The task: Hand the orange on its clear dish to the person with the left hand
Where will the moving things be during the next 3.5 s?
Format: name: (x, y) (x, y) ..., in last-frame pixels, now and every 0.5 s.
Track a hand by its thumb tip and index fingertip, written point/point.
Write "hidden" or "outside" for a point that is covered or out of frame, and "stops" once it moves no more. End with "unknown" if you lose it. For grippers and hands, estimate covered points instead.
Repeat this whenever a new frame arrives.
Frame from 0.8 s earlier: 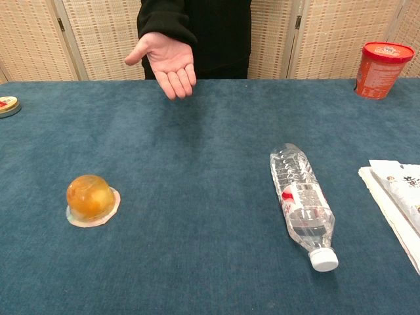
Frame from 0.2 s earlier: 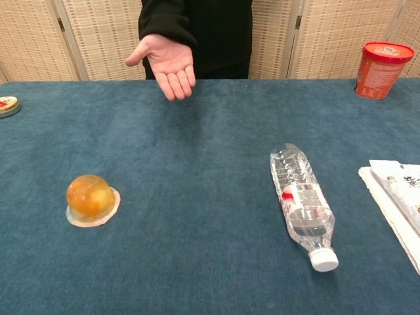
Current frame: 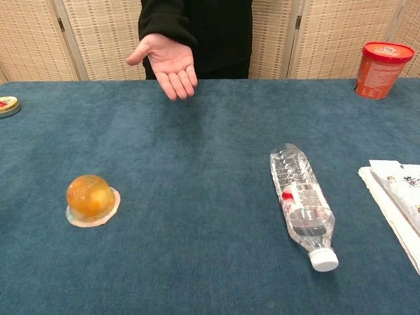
orange jelly in clear cup: (93, 201) (93, 201) (93, 201) (95, 208) (90, 173) (132, 96) (163, 61) (169, 65)
silver and black robot hand (left): outside (52, 207)/(86, 144) (83, 215)/(110, 165) (90, 220)/(105, 182) (86, 185)/(98, 147) (131, 108)/(142, 68) (163, 71)/(178, 35) (164, 66)/(181, 17)
human hand (right): (128, 62)/(174, 99) (127, 66)/(171, 102) (128, 70)/(172, 105) (130, 72)/(174, 106) (128, 73)/(172, 107) (116, 72)/(162, 108) (115, 73)/(163, 101) (122, 78)/(167, 101)

